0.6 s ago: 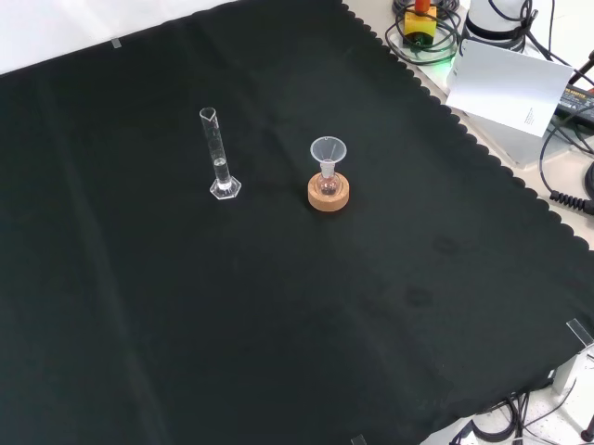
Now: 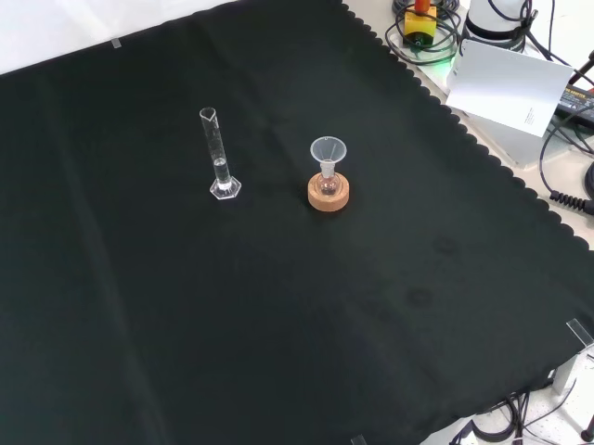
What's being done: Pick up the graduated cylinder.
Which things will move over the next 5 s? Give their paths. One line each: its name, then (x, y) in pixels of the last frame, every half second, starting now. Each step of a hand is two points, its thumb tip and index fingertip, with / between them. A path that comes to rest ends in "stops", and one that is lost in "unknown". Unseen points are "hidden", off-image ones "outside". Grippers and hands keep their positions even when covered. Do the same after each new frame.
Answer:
white and black robot hand: outside outside outside (244, 9)/(189, 0) (230, 38)/(171, 25) (226, 64)/(166, 50) (228, 85)/(167, 71) (236, 100)/(176, 89) (241, 113)/(181, 105) (240, 122)/(180, 117) (238, 130)/(179, 130)

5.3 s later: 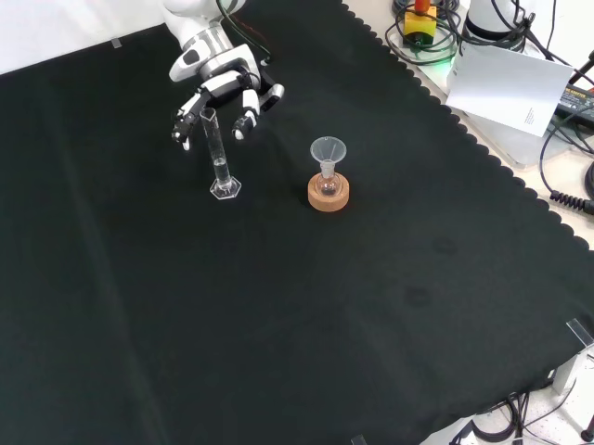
clear graduated cylinder: (218, 154) (218, 154) (218, 154) (218, 154) (218, 154) (218, 154) (218, 154) (219, 153) (219, 147) (220, 137) (232, 123)
white and black robot hand: (238, 135)/(178, 137) (237, 143)/(182, 145) (238, 148)/(186, 151) (238, 151)/(188, 154) (237, 153)/(190, 157) (237, 154)/(191, 159) (235, 156)/(193, 161) (231, 157)/(197, 163) (226, 155)/(202, 161) (227, 148)/(207, 152) (240, 134)/(220, 138)

